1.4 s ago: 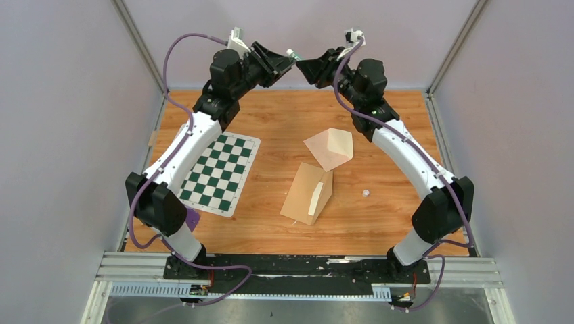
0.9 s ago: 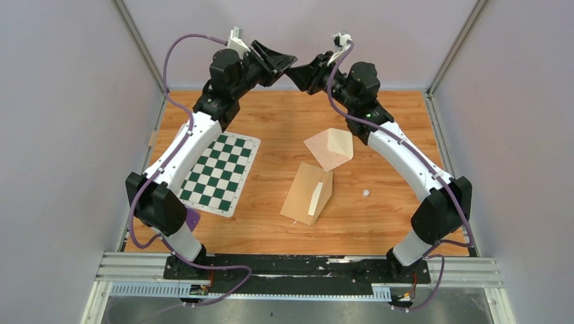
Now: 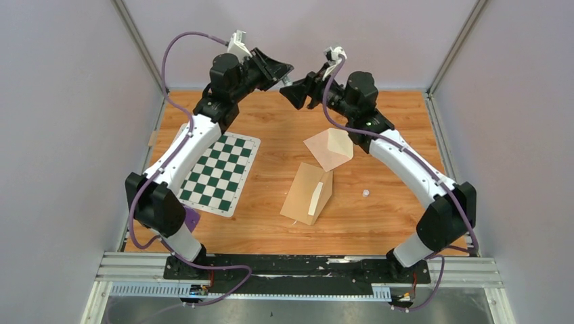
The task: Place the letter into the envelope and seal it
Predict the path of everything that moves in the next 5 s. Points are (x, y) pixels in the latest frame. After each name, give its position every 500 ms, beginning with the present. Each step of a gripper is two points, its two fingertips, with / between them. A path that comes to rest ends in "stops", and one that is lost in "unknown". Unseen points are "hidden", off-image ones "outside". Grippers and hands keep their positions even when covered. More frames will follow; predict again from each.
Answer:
green and white glue stick: (285, 79) (287, 114) (289, 149) (291, 184) (293, 184) (294, 183) (293, 184) (286, 186) (280, 194) (287, 203) (290, 201)
robot's left gripper: (289, 68)/(291, 66) (285, 122)/(288, 122) (290, 175)/(293, 174) (297, 180)/(299, 179) (299, 179)/(302, 178) (300, 179)/(302, 178) (300, 179)/(302, 178) (298, 178)/(300, 177) (288, 186)/(290, 186) (296, 199)/(298, 198) (301, 197)/(303, 197)
robot's right gripper: (282, 88)/(294, 82) (327, 154)/(327, 154) (341, 190)/(342, 190) (321, 197)/(321, 197) (313, 196)/(313, 196) (307, 195)/(307, 195) (302, 197)/(303, 197) (302, 198)/(303, 199) (301, 197)/(302, 197) stops

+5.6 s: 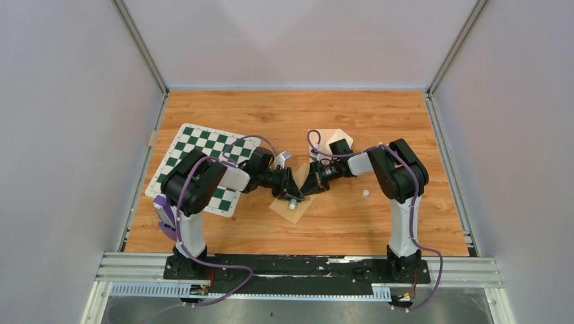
brown envelope: (299, 193) (299, 193) (288, 178) (285, 162) (285, 160) (285, 160) (285, 160) (285, 160) (286, 163) (286, 167) (284, 169)
pink envelope with cream flap: (330, 148) (339, 141) stops
green and white glue stick: (293, 203) (293, 203) (283, 188) (282, 171) (266, 153) (260, 145) (266, 150) (269, 156) (270, 163) stops
robot's left gripper: (301, 200)/(303, 199) (301, 200)/(303, 199) (288, 185)/(290, 184) (288, 166)/(290, 165) (274, 148)/(277, 148) (267, 140)/(269, 139) (274, 143)/(277, 142) (275, 154)/(277, 153) (276, 157)/(278, 156) (277, 163)/(280, 162) (278, 163)/(280, 162)
robot's right gripper: (300, 194)/(300, 194) (305, 183)/(305, 183) (313, 139)/(314, 139) (360, 136)/(370, 143) (360, 135)/(369, 140) (359, 137)/(362, 139) (363, 144)/(367, 146) (337, 131)/(344, 133) (302, 157)/(303, 158) (291, 169)/(292, 169) (287, 172)/(288, 173)

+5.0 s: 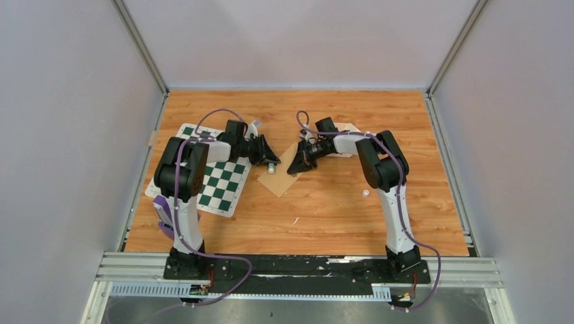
green and white glue stick: (271, 166) (269, 172) (274, 180) (278, 183) stops
robot's left gripper: (278, 163)/(280, 162) (277, 163)/(280, 162) (281, 174)/(282, 172) (286, 181)/(288, 179) stops
robot's right gripper: (288, 172)/(288, 173) (285, 172)/(285, 173) (285, 172)/(286, 173) (285, 172)/(286, 172) (287, 168)/(287, 168) (289, 166)/(290, 166) (291, 164)/(291, 164) (293, 163)/(293, 163) (288, 172)/(288, 172) (290, 167)/(290, 167) (293, 161)/(294, 161)

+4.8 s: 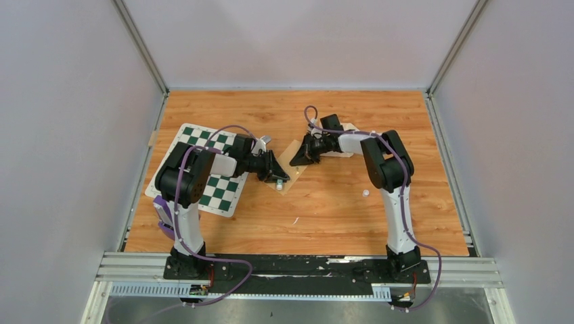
pink envelope with cream flap: (340, 140) (340, 140) (340, 140) (340, 140) (341, 140) (344, 145) (340, 166) (328, 183) (323, 194) stops
green and white glue stick: (280, 183) (280, 183) (269, 155) (262, 138) (260, 142) (259, 144) (260, 146) (262, 146) (266, 134) (271, 108) (272, 104)
robot's left gripper: (286, 180)/(288, 179) (286, 180)/(288, 178) (285, 151)/(287, 150) (269, 133)/(272, 132) (267, 136)/(270, 136) (266, 139)/(269, 139) (267, 140)/(270, 139) (267, 142)/(270, 141) (274, 137)/(276, 136) (276, 101)/(277, 98) (275, 101)/(276, 96)
robot's right gripper: (292, 163)/(292, 164) (293, 153)/(293, 154) (353, 100)/(361, 102) (362, 134)/(372, 139) (360, 136)/(364, 138) (365, 136)/(365, 137) (355, 161)/(355, 161) (348, 171)/(349, 172) (351, 161)/(358, 166) (298, 110)/(311, 102) (277, 108)/(289, 103)

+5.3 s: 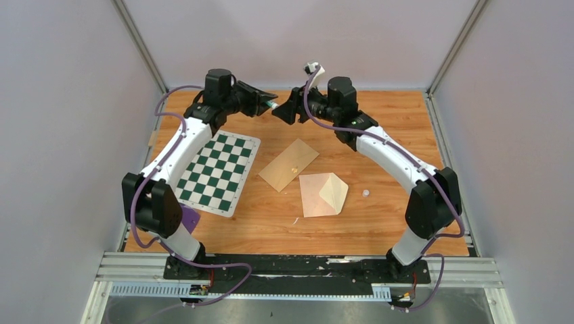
green and white glue stick: (272, 104) (272, 102) (272, 101) (272, 101) (272, 101) (272, 101) (272, 101) (293, 141) (315, 182) hidden hidden
robot's left gripper: (275, 101)/(276, 96) (275, 101)/(276, 97) (275, 101)/(276, 96) (275, 101)/(276, 96) (274, 101)/(275, 96) (274, 101)/(275, 96) (274, 100)/(275, 95) (264, 117)/(268, 102) (287, 150)/(287, 150) (311, 175)/(311, 175) (313, 179)/(313, 179)
robot's right gripper: (272, 112)/(282, 107) (270, 107)/(277, 104) (267, 108)/(272, 107) (266, 107)/(273, 104) (267, 106)/(274, 104) (267, 105)/(272, 103) (268, 104)/(273, 102) (302, 113)/(306, 110) (320, 184)/(322, 181) (325, 195)/(327, 191) (318, 193)/(320, 188)

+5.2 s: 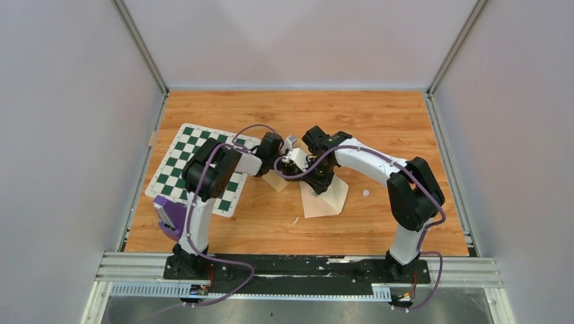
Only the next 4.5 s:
green and white glue stick: hidden hidden hidden (318, 199) hidden hidden (317, 197) (319, 189) (331, 161) (330, 140)
robot's left gripper: (313, 179)/(313, 179) (313, 179)/(313, 179) (313, 179)/(313, 179) (313, 179)/(313, 179) (313, 179)/(313, 179) (312, 179)/(312, 179) (313, 179)/(313, 179) (313, 179)/(313, 179) (310, 174)/(311, 173) (301, 122)/(303, 127)
robot's right gripper: (318, 193)/(320, 189) (319, 188)/(320, 184) (319, 189)/(321, 185) (320, 201)/(322, 196) (322, 193)/(324, 188) (323, 189)/(325, 184) (327, 201)/(328, 196) (330, 198)/(332, 193) (338, 175)/(341, 170) (337, 150)/(340, 146)

